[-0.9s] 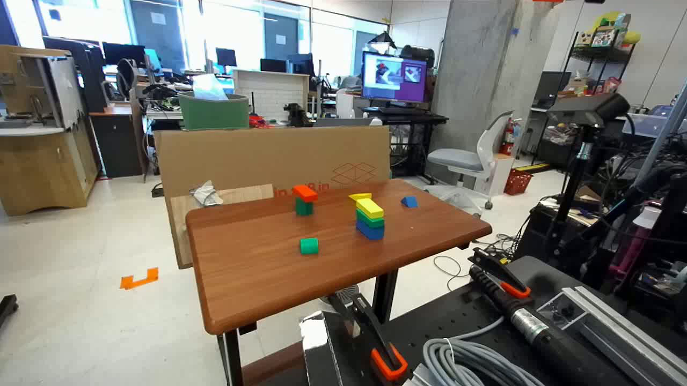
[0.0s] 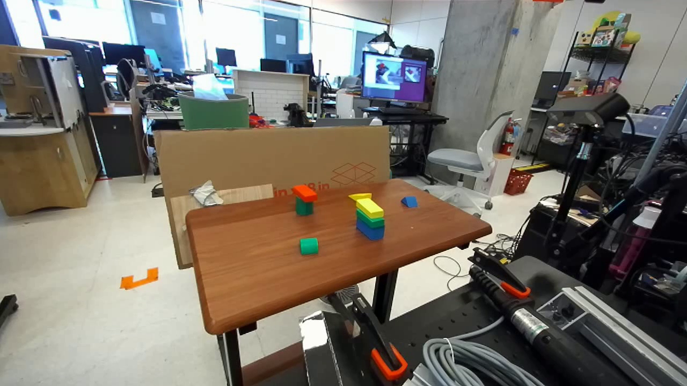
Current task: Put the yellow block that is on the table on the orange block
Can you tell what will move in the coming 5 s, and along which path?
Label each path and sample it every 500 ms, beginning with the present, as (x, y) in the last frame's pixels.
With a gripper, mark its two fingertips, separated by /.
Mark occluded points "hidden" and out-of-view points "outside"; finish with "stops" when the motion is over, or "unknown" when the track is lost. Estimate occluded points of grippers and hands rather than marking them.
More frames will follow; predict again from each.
gripper: (596, 1)/outside (593, 5)/outside (522, 32)/(500, 29) (444, 63)/(420, 60) (409, 96)/(385, 96) (390, 127)/(367, 128) (384, 146)/(361, 146) (379, 167)/(355, 167) (372, 178)/(347, 181) (369, 187)/(344, 190) (371, 197)/(348, 201)

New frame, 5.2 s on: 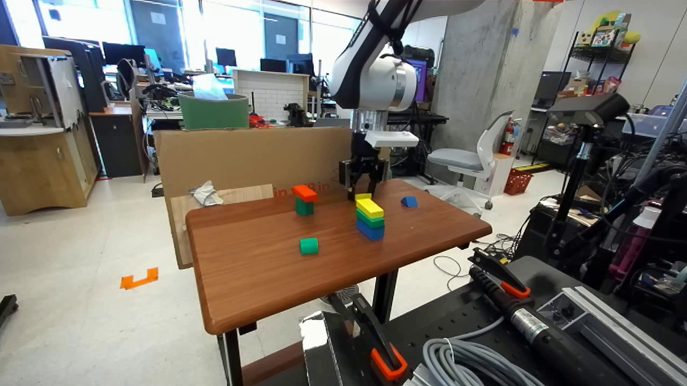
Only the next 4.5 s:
yellow block: (362, 197) (364, 198) (359, 190) (343, 177) (327, 173) (317, 172) (310, 178) (305, 185) stops
gripper: (370, 198)/(352, 201) (365, 198)/(356, 200) (359, 191)/(350, 193) (342, 176)/(332, 178) (323, 173)/(312, 175) (315, 164)/(303, 165) (310, 175)/(298, 177) (306, 185)/(294, 187) (313, 183)/(291, 186) (317, 162)/(282, 166)

